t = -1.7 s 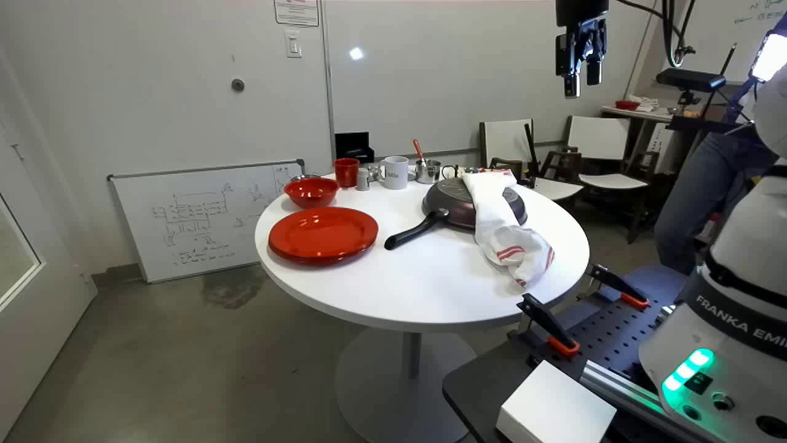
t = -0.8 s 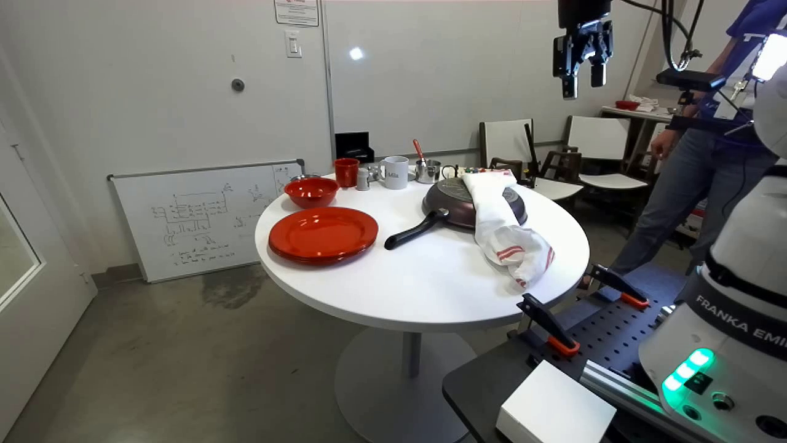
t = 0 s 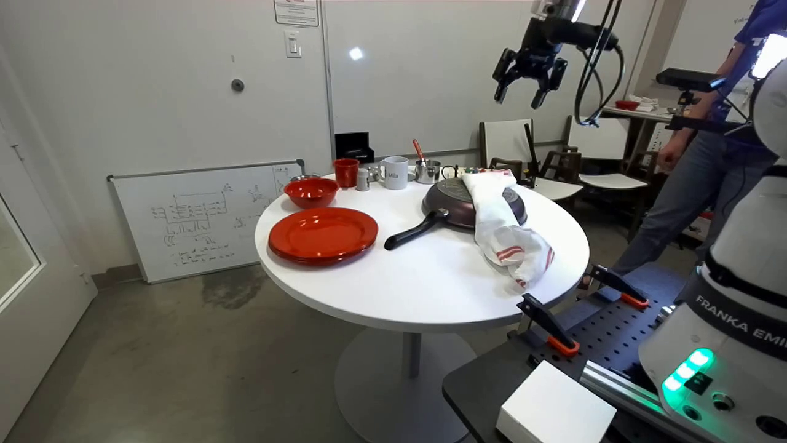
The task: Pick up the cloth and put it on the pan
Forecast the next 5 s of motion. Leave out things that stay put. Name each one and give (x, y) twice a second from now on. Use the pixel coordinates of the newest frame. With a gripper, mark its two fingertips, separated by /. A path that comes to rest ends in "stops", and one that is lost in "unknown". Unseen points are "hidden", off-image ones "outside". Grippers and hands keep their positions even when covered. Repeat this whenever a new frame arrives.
white cloth with red stripes: (505, 230) (505, 230) (505, 230) (505, 230) (505, 230) (505, 230) (505, 230) (505, 229) (501, 210) (490, 158) (481, 121)
gripper: (532, 108)/(498, 104) (494, 125)/(462, 124) (507, 147)/(475, 144) (486, 174)/(455, 167) (499, 178)/(469, 178) (500, 184)/(471, 185) (504, 194)/(476, 196) (493, 197)/(482, 198) (487, 180)/(485, 180) (481, 97)/(479, 98) (481, 67)/(479, 67)

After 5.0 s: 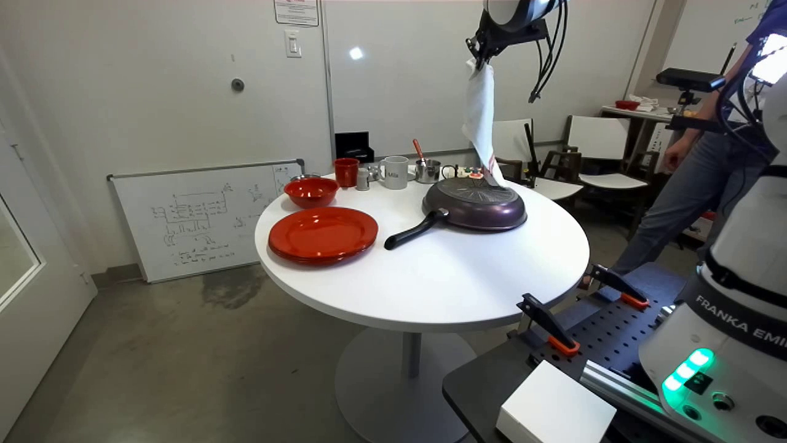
white cloth with red stripes: (481, 121) (460, 100) (462, 117) (471, 134) (486, 152) (486, 174) (488, 182) (489, 190) (490, 195) stops
gripper: (481, 67)/(479, 67) (470, 40)/(468, 40) (475, 48)/(474, 48) (480, 81)/(478, 80) (493, 108)/(491, 107) (485, 142)/(483, 142) (482, 161)/(480, 161) (478, 173)/(476, 173) (482, 184)/(480, 185) (484, 196)/(482, 196) (485, 196)/(482, 196)

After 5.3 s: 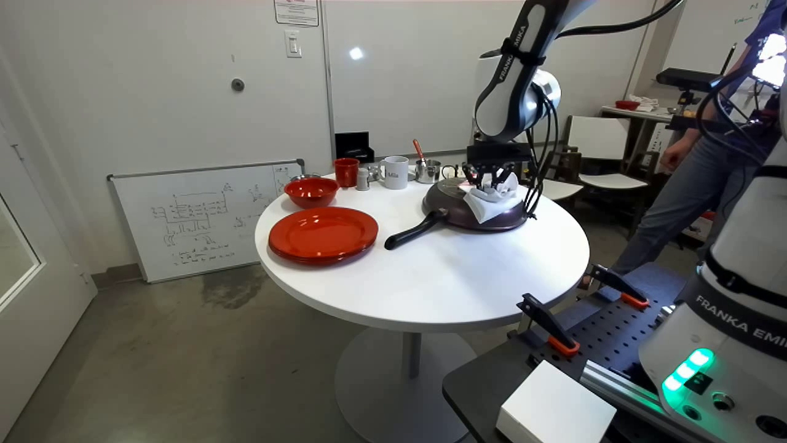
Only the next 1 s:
gripper: (489, 195)/(479, 195) (489, 160)/(462, 160) (489, 125)/(457, 121)

